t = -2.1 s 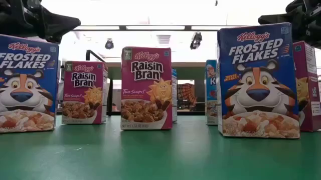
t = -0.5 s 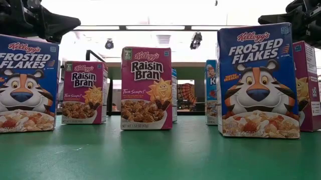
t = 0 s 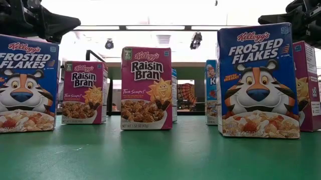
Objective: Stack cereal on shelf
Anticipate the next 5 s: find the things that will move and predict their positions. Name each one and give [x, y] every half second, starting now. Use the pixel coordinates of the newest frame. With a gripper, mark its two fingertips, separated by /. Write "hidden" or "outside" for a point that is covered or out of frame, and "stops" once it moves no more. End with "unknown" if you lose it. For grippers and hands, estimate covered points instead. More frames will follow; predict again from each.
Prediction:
robot's left gripper: [80, 23]/[79, 22] [80, 22]/[79, 21] [79, 12]/[78, 9] [85, 5]/[84, 3] outside outside stops
robot's right gripper: [254, 31]/[254, 31] [255, 27]/[254, 27] [244, 21]/[244, 21] [213, 4]/[213, 4] [186, 2]/[186, 2] [181, 8]/[181, 8] [208, 9]/[208, 10] [212, 30]/[211, 31] [199, 62]/[198, 62] [217, 48]/[217, 48] [222, 39]/[221, 41]

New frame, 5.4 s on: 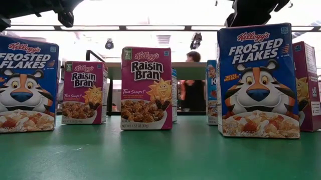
blue Rice Krispies box: [227, 93] [227, 91] [227, 89] [227, 87] [195, 37] [173, 23] [156, 34] [140, 45] [134, 51] stops
robot's right gripper: [221, 50]/[218, 55] [226, 64]/[223, 67] [226, 68]/[223, 70] [224, 60]/[223, 63] outside/[196, 3] [170, 11]/[171, 15] [153, 30]/[154, 32] [138, 34]/[140, 36] [134, 38]/[137, 41] [138, 19]/[140, 24] [142, 19]/[142, 20]

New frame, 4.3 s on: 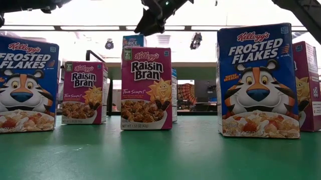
robot's right gripper: [135, 30]/[139, 34] [140, 12]/[140, 14] [147, 49]/[147, 49] [143, 55]/[143, 55] [140, 56]/[140, 56] [131, 54]/[131, 54] [129, 58]/[129, 58] [131, 58]/[131, 58] [134, 57]/[134, 57] [149, 60]/[149, 60] [142, 57]/[142, 57]

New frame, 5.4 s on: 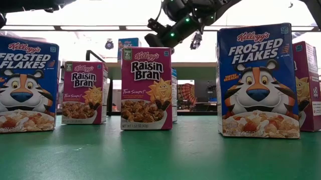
robot's right gripper: [142, 60]/[142, 60] [129, 62]/[129, 62] [130, 62]/[130, 62] [126, 61]/[126, 61] [125, 60]/[125, 60] [125, 58]/[125, 58] [125, 58]/[125, 58] [141, 50]/[141, 50] [142, 58]/[142, 58] [141, 55]/[141, 55] [141, 53]/[141, 53]

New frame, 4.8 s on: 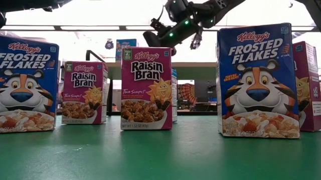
robot's left gripper: outside outside outside outside outside outside outside [139, 3]/[139, 1] [142, 12]/[142, 10] [141, 22]/[141, 19] [145, 36]/[144, 29]
robot's right gripper: [144, 55]/[144, 55] [133, 55]/[133, 55] [134, 55]/[134, 55] [134, 47]/[134, 47] [153, 35]/[153, 35] [174, 15]/[174, 15] [185, 8]/[185, 8] outside outside stops

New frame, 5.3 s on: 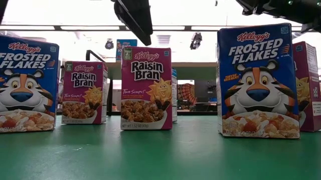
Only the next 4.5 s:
purple Raisin Bran box: [146, 89] [146, 89] [146, 89] [147, 88] [152, 70] [160, 31] [168, 12] [168, 25] [163, 41] [164, 46]
robot's left gripper: [147, 44]/[147, 35] [149, 53]/[150, 44] [151, 61]/[152, 51] [147, 65]/[148, 54] [148, 63]/[148, 56] [158, 15]/[155, 5] outside [165, 12]/[165, 9] [161, 32]/[162, 30] [163, 36]/[164, 35]

